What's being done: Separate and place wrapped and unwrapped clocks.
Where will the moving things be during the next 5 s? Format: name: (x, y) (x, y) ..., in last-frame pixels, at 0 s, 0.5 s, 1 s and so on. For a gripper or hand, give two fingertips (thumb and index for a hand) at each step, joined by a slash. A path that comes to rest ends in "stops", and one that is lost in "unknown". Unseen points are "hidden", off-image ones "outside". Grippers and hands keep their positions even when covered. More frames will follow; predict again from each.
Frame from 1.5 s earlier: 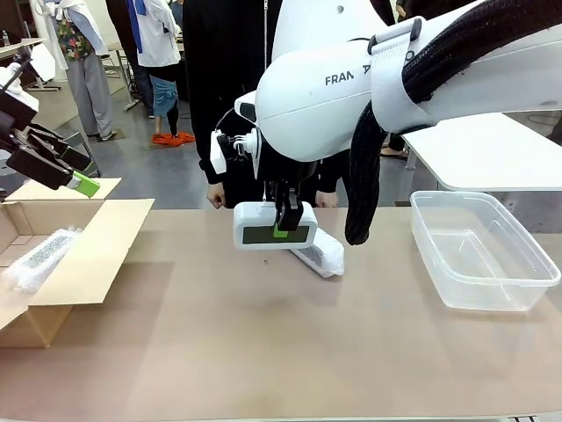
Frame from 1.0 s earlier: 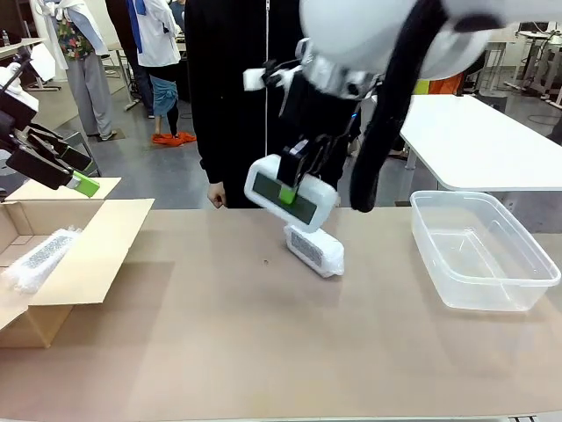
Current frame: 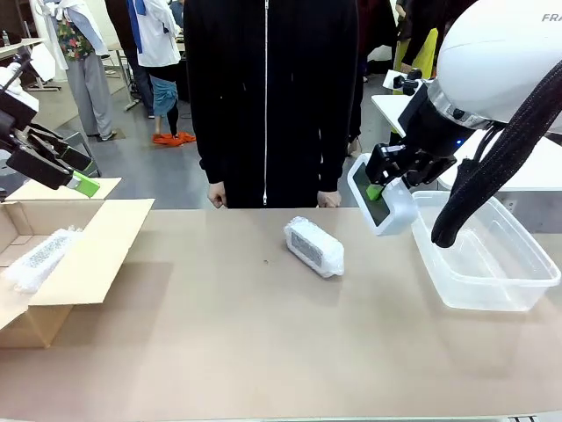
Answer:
white digital clock: (382, 194) (435, 170) (488, 146) (475, 197) (473, 229) (471, 239) (468, 249) stops
robot's right gripper: (395, 197)/(372, 197) (395, 194)/(372, 194) (499, 145)/(473, 141) (486, 199)/(462, 195) (485, 227)/(462, 224) (486, 235)/(464, 232) (492, 237)/(460, 232) (499, 227)/(457, 220) (509, 200)/(462, 194) (512, 190)/(463, 185) (511, 193)/(463, 188)

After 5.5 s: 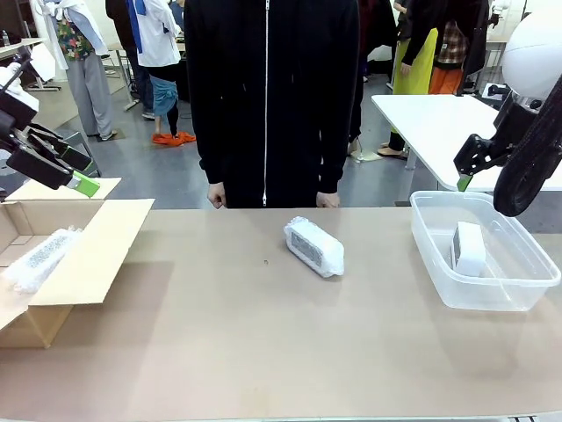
hand on the left: (226, 206)/(219, 207) (226, 206)/(219, 207) (226, 206)/(219, 207) (226, 206)/(219, 207) (226, 206)/(219, 207) (231, 138)/(226, 147) (249, 111)/(246, 128) (286, 167)/(284, 192) (290, 169)/(290, 194) (291, 169)/(291, 194) (286, 164)/(286, 190)
hand on the right: (318, 206)/(323, 210) (317, 206)/(322, 210) (317, 206)/(322, 210) (317, 206)/(322, 210) (318, 206)/(324, 210) (320, 206)/(325, 210) (323, 203)/(329, 207) (330, 195)/(335, 201) (333, 198)/(337, 204) (333, 203)/(337, 207) (322, 205)/(327, 209)
robot's left gripper: (95, 190)/(88, 167) (95, 190)/(89, 167) (95, 190)/(89, 167) (95, 190)/(88, 167) (95, 190)/(88, 167) (95, 190)/(88, 167) (95, 190)/(88, 167) (95, 190)/(88, 167) (95, 190)/(88, 167) (95, 190)/(88, 167) (106, 186)/(99, 164)
robot's right gripper: (511, 193)/(463, 188) (498, 185)/(450, 185) (440, 183)/(405, 202) (420, 149)/(397, 169) stops

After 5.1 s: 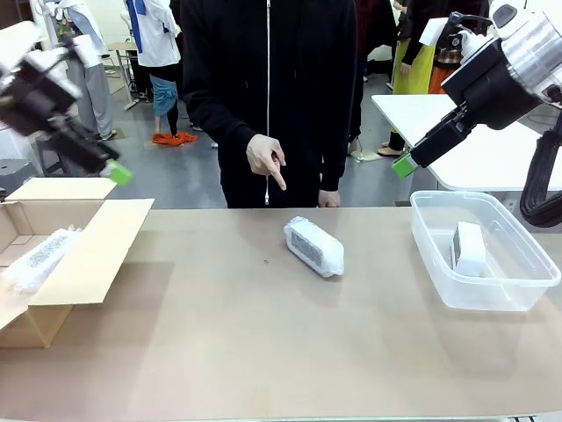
robot's left gripper: (124, 180)/(115, 161) (239, 142)/(215, 160) (254, 140)/(228, 162) (292, 134)/(255, 164) (308, 149)/(274, 182) (322, 185)/(290, 210) (331, 187)/(299, 212) (331, 218)/(302, 241) (326, 224)/(299, 247) (325, 222)/(299, 243) (324, 233)/(305, 248)

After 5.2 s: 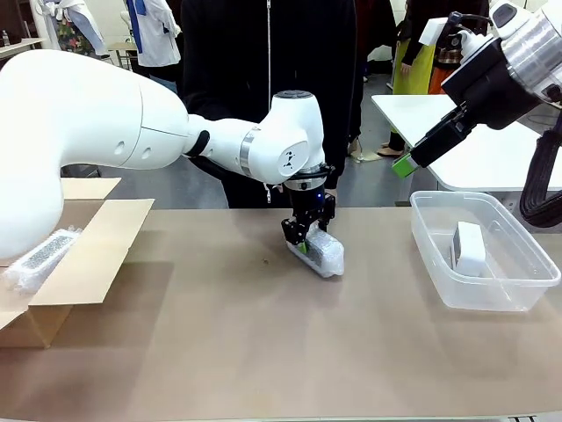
bubble-wrapped clock: (315, 247) (303, 238) (290, 229) (278, 222) (270, 221) (270, 221) (247, 218) (132, 205) (68, 200) (45, 204) (19, 212)
hand on the left: (281, 169)/(282, 192) (262, 181)/(260, 197) (242, 193)/(237, 202) (227, 204)/(220, 207) stops
robot's left gripper: (320, 238)/(306, 248) (319, 238)/(307, 247) (317, 221)/(301, 232) (277, 204)/(256, 215) (273, 205)/(252, 215) (273, 204)/(252, 215) (271, 203)/(250, 214) (171, 180)/(143, 186) (75, 180)/(40, 181) (81, 185)/(47, 186) (20, 196)/outside

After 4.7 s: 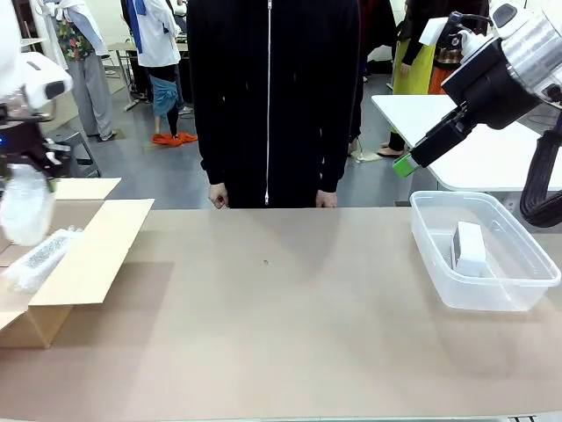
bubble-wrapped clock: (26, 204) (15, 218) (15, 232) (18, 245) stops
robot's left gripper: (49, 190)/(14, 189) (28, 207)/outside (41, 230)/(13, 228) (45, 236)/(4, 233) (40, 238)/outside (38, 228)/outside (11, 199)/outside (5, 191)/outside stops

